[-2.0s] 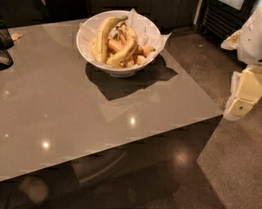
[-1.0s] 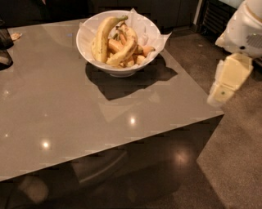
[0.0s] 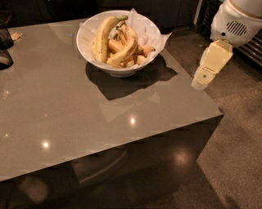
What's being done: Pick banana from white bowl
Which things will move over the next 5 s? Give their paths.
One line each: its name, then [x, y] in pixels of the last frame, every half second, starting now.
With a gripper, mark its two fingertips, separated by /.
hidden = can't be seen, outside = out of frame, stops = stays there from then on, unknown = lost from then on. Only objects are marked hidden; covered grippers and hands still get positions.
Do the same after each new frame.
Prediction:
robot gripper: [196, 88]/[213, 40] [178, 71]/[202, 28] [171, 61]/[197, 24] [164, 55]/[194, 23] [150, 44]/[186, 21] [140, 40]/[177, 18] [122, 33]/[160, 11] [109, 33]/[145, 13] [107, 37]/[139, 20] [109, 39]/[140, 24] [115, 40]/[145, 28]

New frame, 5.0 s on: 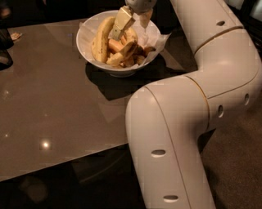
robot gripper: [115, 40]/[145, 28] [117, 41]/[145, 30] [117, 42]/[144, 32] [120, 44]/[140, 36] [120, 46]/[139, 39] [121, 47]/[139, 40] stops

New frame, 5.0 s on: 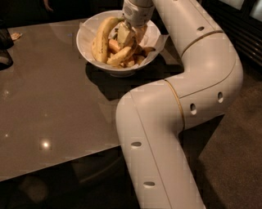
curved yellow banana: [127, 48] [127, 48] [127, 48] [127, 48] [127, 48] [127, 48] [127, 48] [128, 47] [129, 46] [130, 44] [128, 42]
robot gripper: [122, 48]/[138, 42] [122, 48]/[138, 42] [122, 48]/[138, 42] [122, 48]/[138, 42] [121, 49]/[139, 42] [112, 50]/[146, 37] [112, 50]/[145, 37] [116, 44]/[141, 35] [120, 39]/[137, 33] [122, 35]/[133, 30] [119, 33]/[131, 27]

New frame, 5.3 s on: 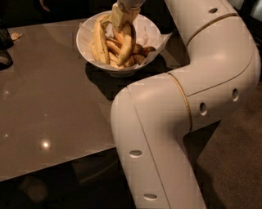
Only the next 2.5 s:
curved yellow banana: [126, 41] [126, 41] [124, 41] [126, 42] [125, 45] [123, 50]
robot gripper: [117, 31]/[129, 26] [117, 32]/[129, 26] [115, 32]/[127, 26] [117, 33]/[130, 27] [117, 36]/[130, 29] [115, 40]/[129, 33]

